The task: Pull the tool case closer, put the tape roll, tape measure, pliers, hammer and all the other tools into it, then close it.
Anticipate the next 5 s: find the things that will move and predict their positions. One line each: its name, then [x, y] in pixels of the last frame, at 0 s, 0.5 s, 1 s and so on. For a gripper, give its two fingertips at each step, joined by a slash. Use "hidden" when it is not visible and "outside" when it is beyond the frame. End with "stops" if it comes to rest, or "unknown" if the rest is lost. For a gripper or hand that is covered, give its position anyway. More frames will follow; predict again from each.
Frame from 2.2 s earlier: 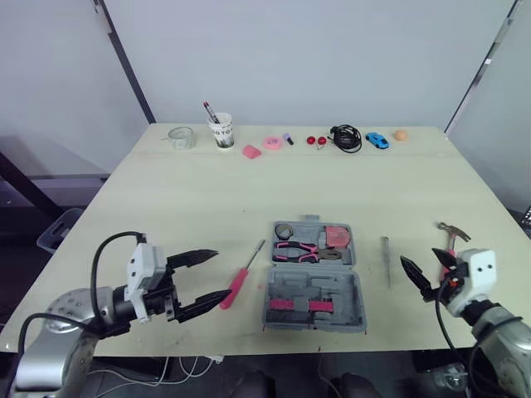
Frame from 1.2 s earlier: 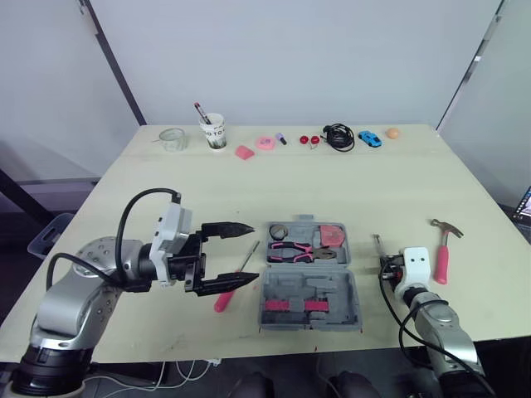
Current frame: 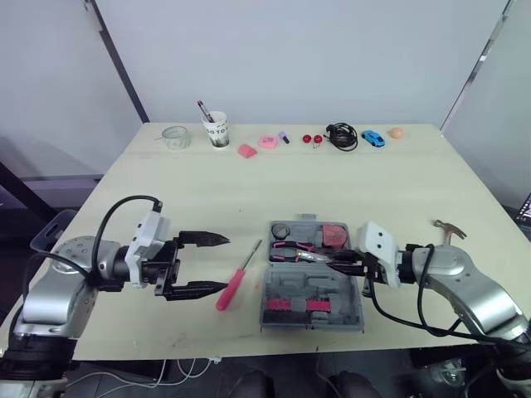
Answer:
clear tester screwdriver: [324, 260] [310, 268] [302, 274] stops
left gripper: [230, 240]/[228, 285] [220, 244]/[219, 286] [214, 247]/[213, 288] [213, 250]/[212, 291] [213, 250]/[212, 292] [214, 249]/[214, 290] [204, 254]/[211, 289] [192, 260]/[207, 288] [182, 265]/[203, 288] [175, 269]/[198, 289] [195, 253]/[218, 277]
right gripper: [326, 265]/[329, 256] [312, 272]/[314, 265] [303, 277]/[304, 271] [302, 279]/[303, 273] [300, 279]/[300, 274] [297, 278]/[298, 274] [342, 274]/[348, 269] [398, 270]/[413, 264] [439, 274]/[461, 266] [455, 292]/[485, 282] [441, 270]/[474, 261]

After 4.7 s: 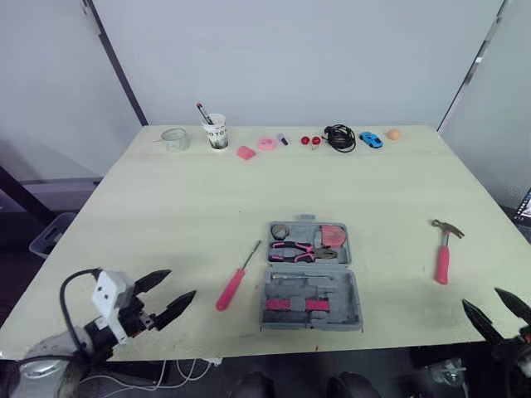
pink-handled hammer: [444, 250] [448, 251] [444, 250] [444, 250] [445, 250] [444, 255] [431, 264] [419, 275] [408, 285] [399, 294] [400, 294]
left gripper: [172, 270]/[197, 290] [210, 242]/[232, 268] [251, 223]/[259, 265] [259, 219]/[266, 263] [265, 216]/[271, 261] [266, 219]/[272, 264] [268, 223]/[271, 271] [266, 226]/[268, 273] [263, 228]/[264, 275] [260, 230]/[261, 277] [256, 230]/[257, 277]
right gripper: [462, 299]/[495, 288] [426, 251]/[460, 244] [426, 230]/[455, 221] [431, 232]/[452, 226] [436, 234]/[449, 231] [435, 239]/[443, 236] [421, 246]/[430, 241] [410, 255]/[422, 242] [399, 264]/[415, 243] [393, 272]/[405, 243] [406, 277]/[387, 243]

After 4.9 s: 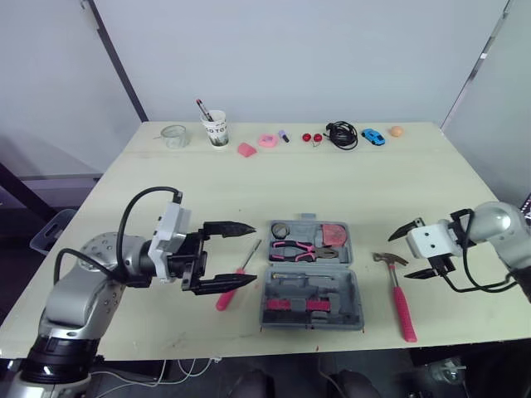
pink-handled hammer: [400, 294] [398, 294] [398, 293] [395, 292] [388, 288] [398, 277] [400, 256] [395, 260] [392, 263] stops
left gripper: [256, 230]/[257, 277] [255, 233]/[258, 279] [255, 232]/[258, 278] [255, 231]/[258, 277] [257, 232]/[260, 280] [260, 232]/[263, 280] [264, 232]/[266, 280] [266, 232]/[267, 281] stops
right gripper: [404, 276]/[387, 240] [412, 283]/[386, 251] [405, 280]/[382, 257] [397, 276]/[380, 262] [397, 272]/[390, 267] [412, 273]/[408, 267] [408, 274]/[412, 268] [398, 271]/[402, 266] [391, 269]/[395, 265] [389, 269]/[394, 265] [386, 269]/[393, 265]

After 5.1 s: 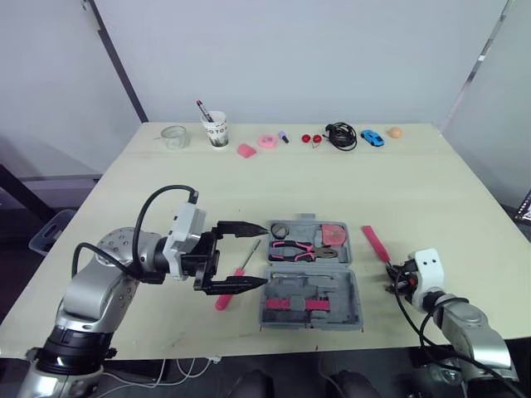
pink-handled hammer: [387, 261] [399, 260] [348, 274] [319, 283] [314, 287] [309, 289] stops
left gripper: [270, 231]/[268, 280] [268, 234]/[266, 283] [233, 238]/[227, 283] [231, 243]/[224, 290] [228, 249]/[220, 295] [229, 252]/[221, 299] [230, 251]/[222, 298] [226, 248]/[223, 293] [222, 245]/[223, 287] [211, 248]/[218, 284] [181, 266]/[203, 290]
right gripper: [386, 269]/[392, 265] [398, 268]/[404, 264] [355, 279]/[358, 271] [329, 287]/[331, 280] [324, 290]/[326, 283] [319, 292]/[321, 286] [323, 291]/[325, 284] [333, 272]/[335, 267] [344, 254]/[345, 250] [366, 252]/[372, 245] [420, 300]/[443, 280]

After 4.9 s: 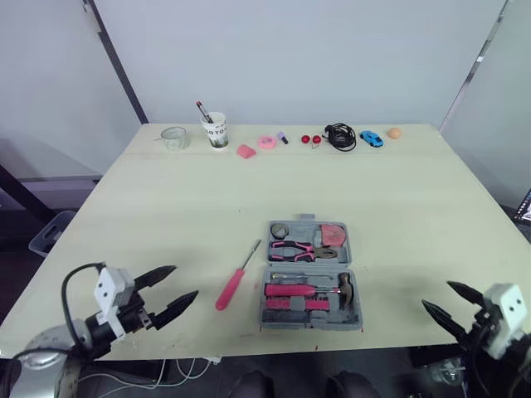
pink-handled screwdriver: [236, 279] [238, 278] [240, 277] [241, 277] [241, 277] [241, 276] [257, 276] [277, 277] [304, 289] [308, 302] [311, 315]
left gripper: [177, 266]/[198, 291] [196, 266]/[221, 286] [216, 266]/[244, 280] [226, 268]/[256, 279] [228, 269]/[255, 273] [237, 269]/[251, 273] [254, 269]/[263, 277] [274, 271]/[279, 282] [300, 280]/[304, 295] [308, 295]/[310, 308] [315, 310]/[316, 321]
right gripper: [421, 300]/[446, 282] [413, 299]/[432, 273] [404, 298]/[417, 265] [381, 298]/[388, 258] [369, 298]/[375, 253] [364, 295]/[369, 249] [368, 298]/[372, 253] [373, 303]/[377, 257] [379, 307]/[382, 261] [384, 312]/[386, 265] [388, 317]/[390, 269]

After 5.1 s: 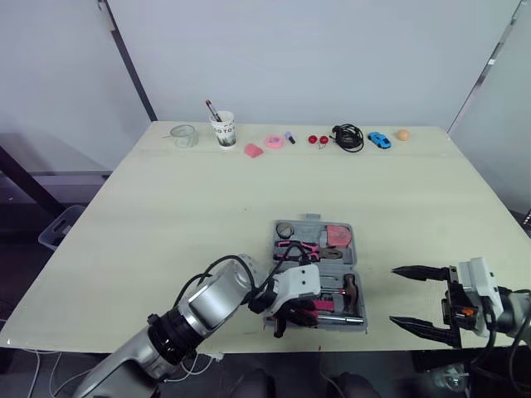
left gripper: [316, 313]/[318, 323] [315, 305]/[320, 335] [314, 300]/[317, 317] [311, 303]/[312, 308] [303, 296]/[303, 301] [255, 277]/[263, 286] [158, 289]/[184, 308] [198, 262]/[218, 284] [241, 268]/[241, 270] [253, 266]/[253, 269] [266, 265]/[266, 267]
right gripper: [389, 318]/[391, 270] [388, 317]/[390, 271] [384, 314]/[387, 268] [380, 312]/[384, 267] [382, 308]/[390, 267] [401, 307]/[419, 276] [441, 328]/[468, 303] [409, 296]/[430, 272] [371, 267]/[372, 263] [364, 268]/[365, 265] [357, 269]/[357, 266]

